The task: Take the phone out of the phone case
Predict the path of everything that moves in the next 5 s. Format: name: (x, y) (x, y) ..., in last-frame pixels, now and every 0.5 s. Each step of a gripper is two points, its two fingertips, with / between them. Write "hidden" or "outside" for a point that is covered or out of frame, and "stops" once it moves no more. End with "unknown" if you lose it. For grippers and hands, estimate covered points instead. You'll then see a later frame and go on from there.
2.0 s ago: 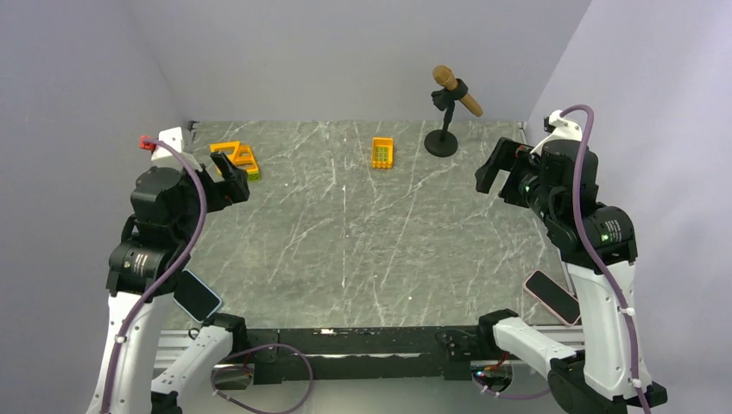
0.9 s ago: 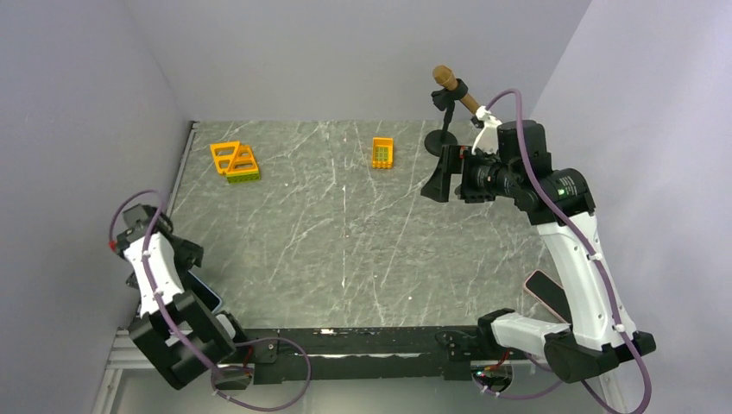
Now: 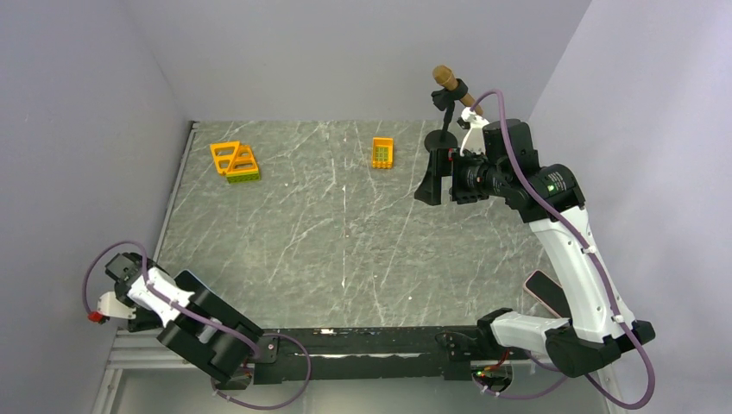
black phone: (198, 293) (213, 276) (221, 270) (221, 270) (221, 270) (220, 270) (217, 270) (216, 270) (225, 261) (280, 241) (357, 247)
light blue phone case: (198, 293) (213, 276) (221, 270) (221, 270) (221, 270) (220, 270) (217, 270) (216, 270) (225, 261) (280, 241) (357, 247)
robot's left gripper: (175, 327)/(175, 311) (190, 304)/(192, 283) (192, 278)/(210, 248) (208, 242)/(239, 236) (215, 251)/(245, 251) (211, 253)/(242, 254) (197, 261)/(230, 263) (204, 265)/(230, 262) (212, 256)/(237, 251) (266, 233)/(287, 223) (349, 231)/(369, 241)
robot's right gripper: (416, 194)/(449, 191) (416, 194)/(449, 191) (417, 193)/(450, 190) (413, 199)/(446, 191) (419, 199)/(453, 187) (420, 198)/(455, 186) (418, 197)/(453, 186) (418, 196)/(453, 184) (418, 193)/(454, 185) (403, 210)/(436, 209) (387, 215)/(411, 227)

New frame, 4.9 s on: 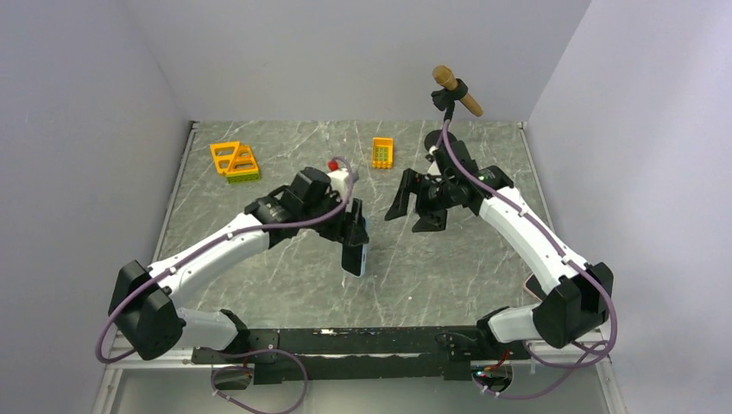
black phone: (356, 248) (369, 241) (367, 244) (368, 245) (368, 241) (372, 220) (372, 208) (371, 207) (372, 209) (371, 199) (368, 173)
light blue phone case: (356, 248) (369, 241) (367, 244) (368, 245) (368, 241) (372, 220) (372, 208) (371, 207) (372, 209) (371, 199) (368, 173)
robot's left gripper: (347, 231)/(367, 239) (364, 222)/(381, 242) (362, 225)/(379, 245) (364, 227)/(381, 247) (363, 214)/(387, 236) (322, 242)/(335, 240) (340, 233)/(341, 232) (339, 221)/(339, 220) (338, 222)/(338, 222) (338, 215)/(338, 215) (338, 187)/(338, 186)
robot's right gripper: (386, 217)/(412, 229) (379, 212)/(397, 223) (382, 211)/(400, 220) (371, 234)/(381, 238) (380, 234)/(382, 235) (400, 211)/(401, 212) (392, 200)/(392, 201) (393, 199)/(393, 200) (392, 203)/(392, 203) (388, 189)/(387, 190) (385, 162)/(384, 163)

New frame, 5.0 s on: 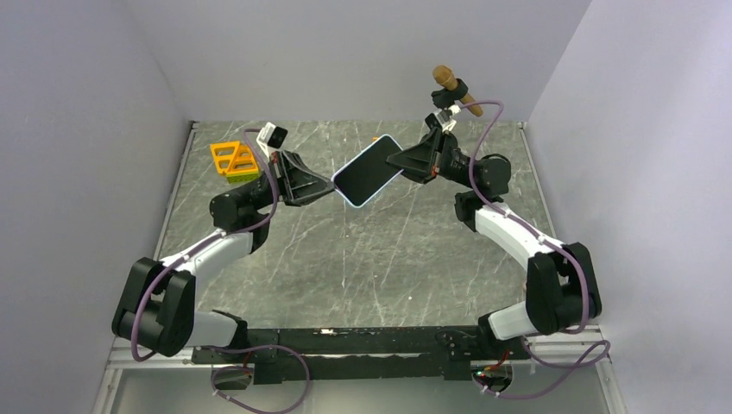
black phone: (368, 170) (363, 148) (367, 166) (368, 196) (360, 202) (362, 195) (368, 184) (371, 173) (365, 172) stops
light blue phone case: (368, 170) (363, 148) (367, 166) (368, 196) (360, 202) (362, 195) (368, 184) (371, 173) (365, 172) stops
robot's left gripper: (338, 184)/(338, 184) (331, 156)/(331, 156) (341, 184)/(337, 180) (329, 200)/(342, 198) (363, 214)/(363, 214) (366, 209)/(366, 208) (353, 215)/(355, 214) (347, 210)/(349, 207) (350, 206)/(351, 202) (353, 204)/(354, 203) (354, 196)/(355, 197)
robot's right gripper: (385, 161)/(384, 162) (380, 142)/(378, 144) (386, 157)/(384, 159) (384, 179)/(384, 180) (370, 186)/(370, 186) (354, 190)/(354, 191) (368, 171)/(369, 172) (371, 164)/(372, 166) (363, 165)/(364, 166) (362, 162)/(363, 164) (363, 155)/(363, 158)

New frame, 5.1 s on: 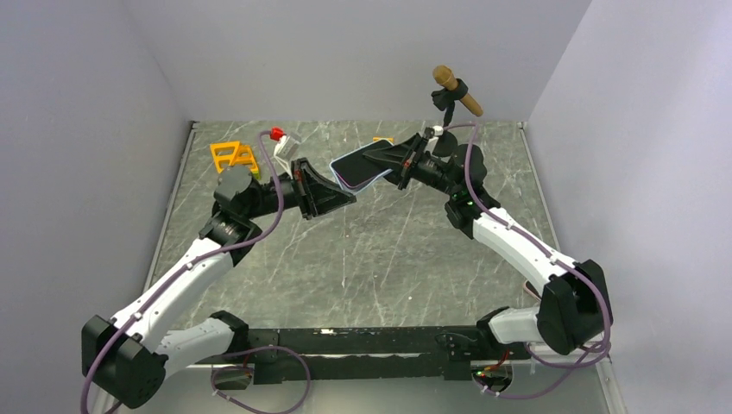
black phone: (364, 166) (373, 166) (386, 178) (392, 188) (395, 192) (395, 184) (394, 169) (391, 162) (386, 158) (377, 150) (369, 157)
light blue phone case: (364, 167) (373, 167) (386, 179) (392, 190) (395, 192) (395, 184) (394, 169) (390, 162) (385, 158) (376, 153) (369, 159)
robot's left gripper: (355, 195)/(356, 196) (352, 191)/(358, 195) (343, 207)/(349, 208) (366, 218)/(369, 219) (370, 217)/(372, 217) (371, 206)/(371, 206) (371, 193)/(371, 193) (371, 194)/(371, 194) (367, 194)/(367, 194) (358, 176)/(358, 176) (342, 199)/(349, 195)
robot's right gripper: (363, 155)/(362, 158) (373, 156)/(372, 159) (385, 169)/(384, 171) (388, 179)/(388, 181) (387, 184)/(387, 186) (388, 172)/(387, 174) (388, 158)/(386, 160) (381, 153)/(380, 154) (369, 147)/(367, 149) (361, 134)/(360, 137) (350, 154)/(350, 157)

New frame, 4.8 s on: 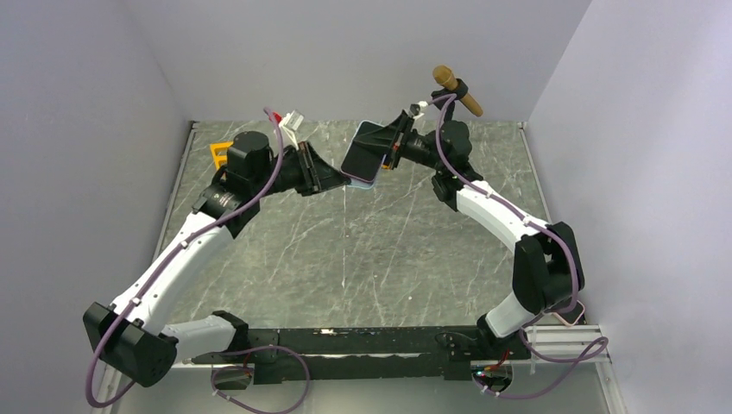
black phone: (366, 152) (374, 167) (373, 168) (374, 166) (373, 163) (373, 161) (366, 163) (353, 151) (346, 154) stops
light blue phone case: (366, 154) (374, 168) (373, 169) (374, 167) (373, 164) (373, 164) (366, 164) (353, 152) (346, 156) stops
robot's left gripper: (346, 180)/(349, 179) (333, 215)/(340, 208) (354, 202)/(351, 189) (357, 197)/(353, 183) (357, 195)/(354, 180) (357, 191)/(355, 178) (361, 189)/(362, 186) (354, 172)/(354, 171) (347, 173)/(347, 172) stops
robot's right gripper: (353, 141)/(352, 144) (361, 158)/(361, 161) (359, 159)/(359, 162) (360, 157)/(360, 160) (359, 154)/(360, 157) (358, 151)/(358, 154) (345, 156)/(346, 158) (374, 161)/(378, 180) (364, 190)/(367, 197) (355, 189)/(357, 194) (352, 185)/(353, 189)

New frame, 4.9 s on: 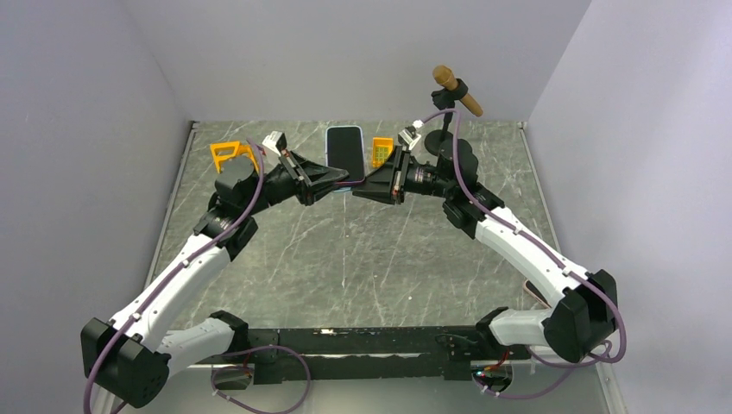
black phone: (345, 156) (349, 157) (367, 176) (352, 237) (343, 286) (343, 287) (344, 296) (341, 300) stops
light blue phone case: (345, 158) (348, 160) (367, 149) (392, 166) (400, 202) (395, 203) (389, 206) (375, 209) (350, 220) (338, 240) (341, 244)
robot's left gripper: (348, 175)/(348, 174) (352, 176)/(352, 176) (367, 195)/(367, 194) (352, 244)/(352, 243) (342, 302)/(343, 302) (340, 309)/(341, 309) (344, 316)/(345, 315) (332, 325)/(345, 313) (313, 329)/(336, 308) (304, 277)/(328, 263) (298, 257)/(328, 252)
robot's right gripper: (352, 186)/(353, 189) (352, 188)/(352, 189) (362, 170)/(362, 172) (395, 170)/(397, 171) (402, 224)/(403, 225) (398, 224)/(399, 226) (392, 228)/(393, 229) (380, 232)/(382, 233) (357, 240)/(358, 241) (339, 257)/(341, 258) (344, 265)/(346, 267)

